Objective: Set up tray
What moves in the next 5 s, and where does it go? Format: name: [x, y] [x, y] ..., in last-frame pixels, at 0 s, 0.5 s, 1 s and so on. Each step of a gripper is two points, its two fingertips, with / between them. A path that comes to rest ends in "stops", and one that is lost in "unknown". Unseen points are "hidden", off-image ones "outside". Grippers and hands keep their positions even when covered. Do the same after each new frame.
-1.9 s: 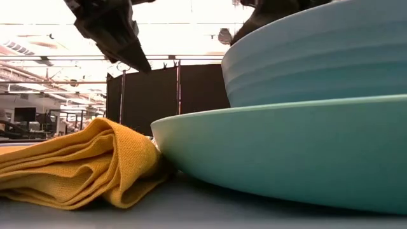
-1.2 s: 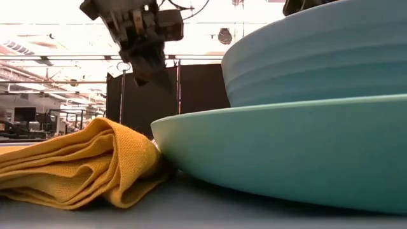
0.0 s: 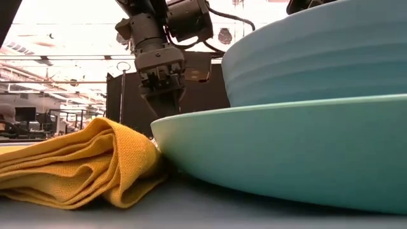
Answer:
yellow napkin roll with cutlery: [92, 163] [92, 163] [92, 163] [92, 163] [91, 166] [85, 170] stops
robot's left gripper: [178, 138]/[178, 138] [178, 140]/[178, 140] [175, 141]/[175, 141] [172, 156]/[172, 156] [166, 154]/[166, 154] [161, 154]/[161, 154] [163, 155]/[163, 155] [176, 133]/[176, 132] [198, 61]/[199, 59] [190, 4]/[190, 4] outside
robot's right gripper: [269, 47]/[269, 47] [269, 47]/[269, 47] [270, 45]/[270, 45] [271, 44]/[271, 44] [271, 44]/[271, 44] [271, 44]/[271, 44] [271, 44]/[271, 44] [270, 43]/[270, 43] [270, 35]/[270, 35] [282, 2]/[282, 2] outside

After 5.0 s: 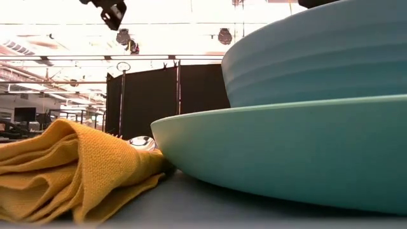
robot's left gripper: outside outside outside [76, 22]/[76, 21] [71, 41]/[71, 40] [76, 55]/[74, 54] [79, 55]/[77, 54] stops
robot's right gripper: outside [323, 4]/[323, 4] [341, 9]/[341, 9] [344, 24]/[344, 24] [346, 56]/[346, 56] [330, 73]/[330, 73] stops

